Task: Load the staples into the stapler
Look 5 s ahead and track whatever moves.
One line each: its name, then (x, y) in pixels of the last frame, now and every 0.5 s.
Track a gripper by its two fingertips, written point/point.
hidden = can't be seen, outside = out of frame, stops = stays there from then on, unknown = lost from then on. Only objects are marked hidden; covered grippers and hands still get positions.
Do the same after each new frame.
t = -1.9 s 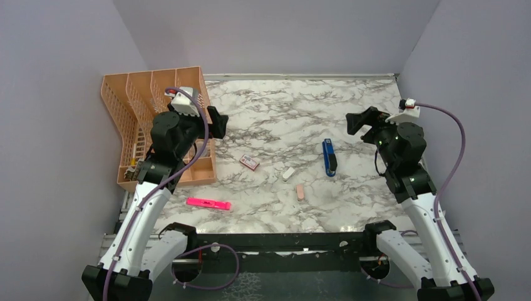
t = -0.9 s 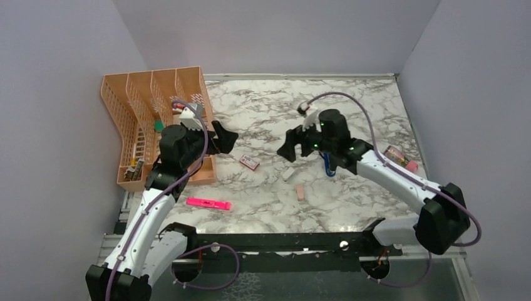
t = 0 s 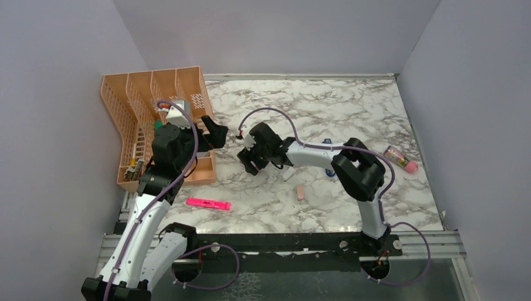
red and white staple box sleeve: hidden (251, 162) (257, 159) (264, 156) (265, 156) (265, 156) (265, 156) (267, 158) stops
robot's left gripper: (204, 129)/(226, 127) (209, 134)/(229, 130) (226, 144)/(238, 139) (246, 149)/(254, 144) (256, 150)/(262, 148) (259, 151)/(263, 149) stops
robot's right gripper: (246, 171)/(256, 159) (249, 166)/(255, 159) (264, 161)/(269, 154) (265, 161)/(271, 151) (263, 161)/(268, 152) (263, 160)/(266, 153) (262, 160)/(266, 153) (265, 161)/(272, 150) (269, 150)/(283, 141) (275, 156)/(288, 153) (283, 159)/(290, 158)

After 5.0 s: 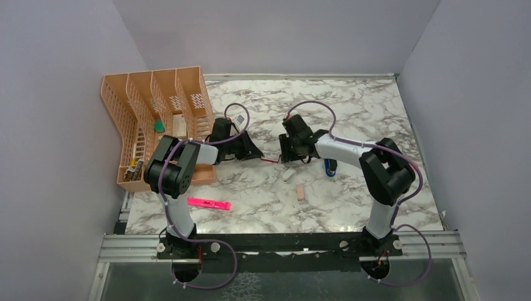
red and white staple box sleeve: (270, 160) (271, 159) (271, 159) (271, 159) (271, 159) (265, 155) (261, 152) (261, 152) (261, 152) (261, 152) hidden
inner tray of silver staples: (275, 160) (277, 159) (277, 159) (277, 159) (277, 159) (282, 154) (285, 152) (285, 151) (285, 151) (285, 151) hidden
robot's left gripper: (261, 154)/(262, 153) (262, 153)/(263, 152) (263, 155)/(264, 154) (264, 157)/(265, 156) (264, 157)/(264, 157) (258, 154)/(258, 154) (250, 149)/(255, 146) (247, 137)/(260, 136) (242, 150)/(256, 150) (243, 153)/(257, 152) (260, 161)/(273, 160)
robot's right gripper: (283, 159)/(290, 158) (286, 158)/(287, 158) (286, 158)/(287, 158) (286, 158)/(286, 158) (287, 157)/(287, 157) (295, 151)/(295, 151) (294, 145)/(305, 146) (312, 137)/(334, 141) (327, 163)/(340, 166) (327, 164)/(336, 165) (322, 163)/(328, 164)

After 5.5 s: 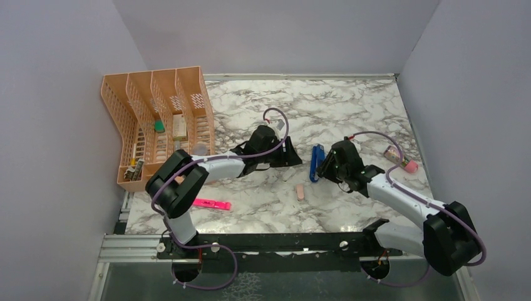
large blue and black stapler: (317, 162) (315, 161) (315, 161) (319, 156) (322, 155) (324, 155) (326, 155) stops
robot's left gripper: (290, 161)/(301, 161) (305, 166)/(311, 166) (310, 169)/(310, 169) (310, 167)/(310, 167) (311, 170)/(311, 170) (312, 172)/(312, 172) (313, 172)/(313, 172) (316, 175)/(316, 175) (320, 177)/(320, 177) (322, 172)/(322, 172) (319, 168)/(319, 168)
robot's right gripper: (317, 169)/(323, 172) (316, 167)/(321, 171) (316, 167)/(321, 170) (329, 151)/(335, 154) (341, 139)/(346, 143) (346, 132)/(354, 139) (341, 133)/(353, 141) (340, 122)/(351, 129) (330, 132)/(346, 141) (325, 149)/(336, 156) (324, 149)/(338, 156)

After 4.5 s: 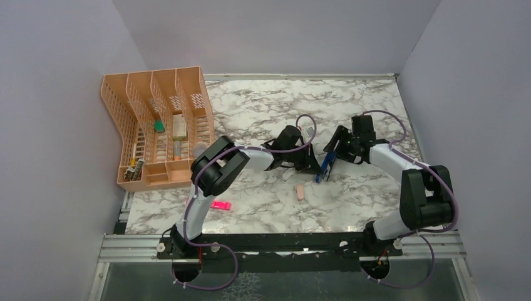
large blue and black stapler: (329, 160) (326, 159) (326, 157) (325, 155) (324, 154) (324, 152) (336, 147) (340, 141) (342, 135) (344, 130) (345, 129)
robot's left gripper: (322, 172)/(322, 172) (319, 168)/(319, 168) (316, 165)/(316, 165) (315, 165)/(315, 165) (314, 164)/(314, 164) (313, 163)/(313, 163) (310, 164)/(313, 162) (303, 163)/(310, 162) (299, 154)/(307, 154) (306, 151)/(318, 152) (324, 147)/(337, 148)
robot's right gripper: (325, 149)/(337, 156) (324, 149)/(338, 157) (328, 140)/(344, 147) (333, 136)/(350, 142) (333, 137)/(348, 145) (336, 134)/(342, 138) (344, 128)/(350, 131) (346, 120)/(352, 122) (345, 119)/(352, 121) (345, 112)/(351, 113) (343, 112)/(349, 113)

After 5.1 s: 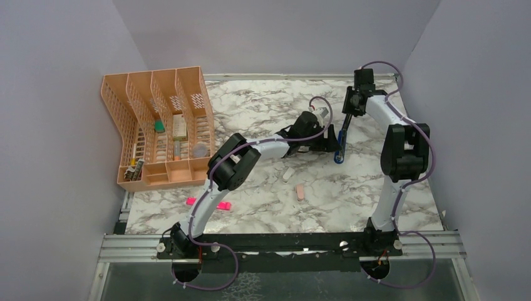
small pink stapler: (300, 192) (300, 192) (300, 192) (300, 192) (300, 192) (300, 192) (300, 192) (300, 192) (297, 184) (294, 173) (295, 173)
robot's left gripper: (327, 147)/(340, 148) (337, 149)/(340, 150) (333, 148)/(342, 150) (323, 139)/(336, 142) (271, 151)/(286, 154) (246, 153)/(262, 152) (248, 151)/(265, 149) (251, 154)/(267, 152) (266, 169)/(280, 168) (280, 172)/(286, 172) (285, 174)/(289, 174)
robot's right gripper: (344, 112)/(350, 113) (341, 114)/(350, 116) (339, 108)/(355, 113) (346, 103)/(363, 109) (304, 155)/(322, 155) (296, 185)/(310, 184) (294, 196)/(303, 194) (298, 197)/(304, 196) (297, 181)/(302, 182) (291, 177)/(294, 178) (290, 176)/(293, 178)

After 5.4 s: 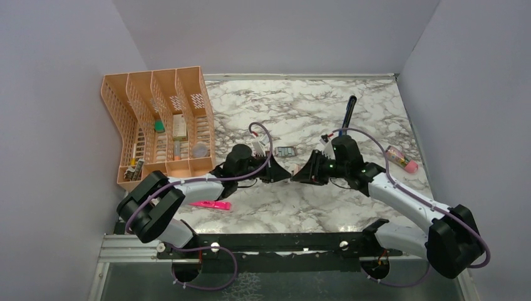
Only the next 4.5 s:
small pink stapler: (295, 173) (299, 172) (303, 173) (304, 175) (305, 177) (313, 176) (323, 173) stops
robot's left gripper: (290, 174)/(290, 174) (290, 174)/(290, 174) (292, 177)/(292, 177) (297, 177)/(297, 177) (297, 177)/(299, 178) (278, 167)/(292, 172) (266, 165)/(282, 169) (264, 170)/(280, 176) (267, 169)/(283, 175) (279, 168)/(290, 174)
robot's right gripper: (295, 177)/(298, 179) (305, 168)/(308, 169) (304, 159)/(315, 164) (300, 167)/(310, 171) (301, 170)/(305, 172) (315, 164)/(320, 165) (321, 168)/(328, 169) (321, 168)/(327, 169) (319, 168)/(330, 169) (322, 165)/(335, 167)

